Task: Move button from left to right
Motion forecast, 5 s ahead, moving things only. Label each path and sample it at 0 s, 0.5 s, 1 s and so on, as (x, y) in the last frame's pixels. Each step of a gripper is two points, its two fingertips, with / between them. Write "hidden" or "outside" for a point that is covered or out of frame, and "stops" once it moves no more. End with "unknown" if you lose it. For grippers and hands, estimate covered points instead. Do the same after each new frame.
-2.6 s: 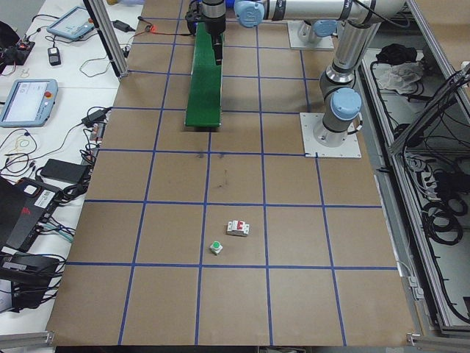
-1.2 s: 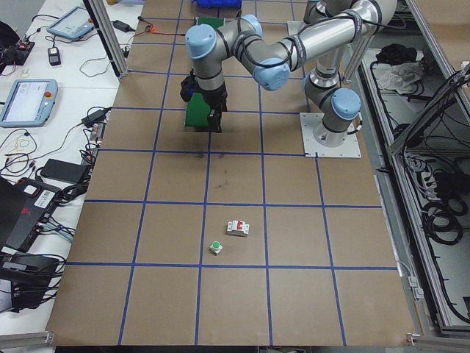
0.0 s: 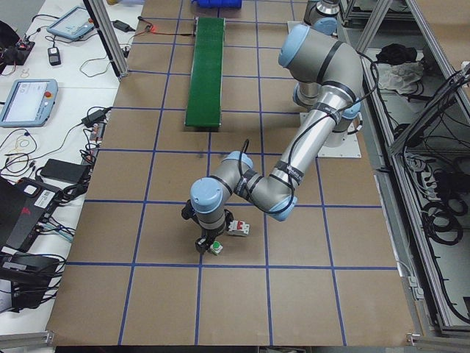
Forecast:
green push button with white base: (216, 248) (216, 248) (216, 248) (215, 245) (215, 240) (214, 236) (208, 192) (203, 149) (203, 128) (203, 107) (204, 99)
black robot gripper: (201, 253)/(215, 241) (202, 255)/(218, 242) (202, 257)/(221, 242) (203, 254)/(221, 240) (204, 247)/(219, 236) (205, 240)/(217, 232) (202, 194)/(211, 188) (200, 149)/(205, 144) (200, 129)/(204, 123) (201, 108)/(203, 103) (201, 99)/(204, 94)

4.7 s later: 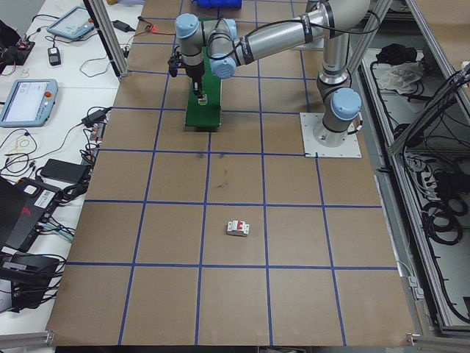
green push button with white base: (203, 99) (204, 99) (205, 100) (205, 101) (205, 102) (205, 98) (206, 93) (206, 88) hidden hidden hidden
black robot gripper: (201, 99)/(202, 94) (201, 98)/(206, 94) (201, 98)/(207, 95) (201, 99)/(208, 97) (200, 100)/(209, 98) (196, 99)/(212, 97) (193, 98)/(215, 96) (194, 98)/(215, 96) (196, 97)/(212, 92) (199, 96)/(209, 89) (200, 90)/(205, 82)

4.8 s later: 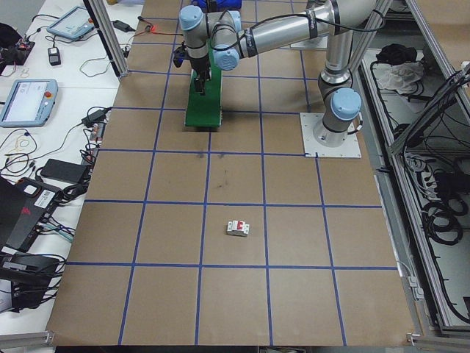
green push button with white base: hidden hidden (209, 63) (209, 58) (210, 53) (210, 49) (210, 44) (210, 40) (211, 36) hidden hidden
black robot gripper: (201, 95)/(206, 86) (199, 82)/(202, 74) (197, 72)/(199, 65) (197, 69)/(198, 62) stops

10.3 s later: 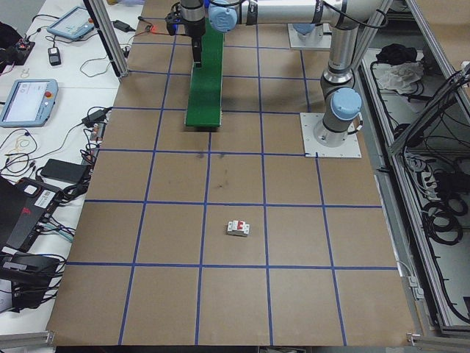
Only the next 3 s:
black robot gripper: (198, 67)/(199, 60) (202, 65)/(203, 58) (206, 63)/(207, 56) (208, 63)/(209, 57) stops

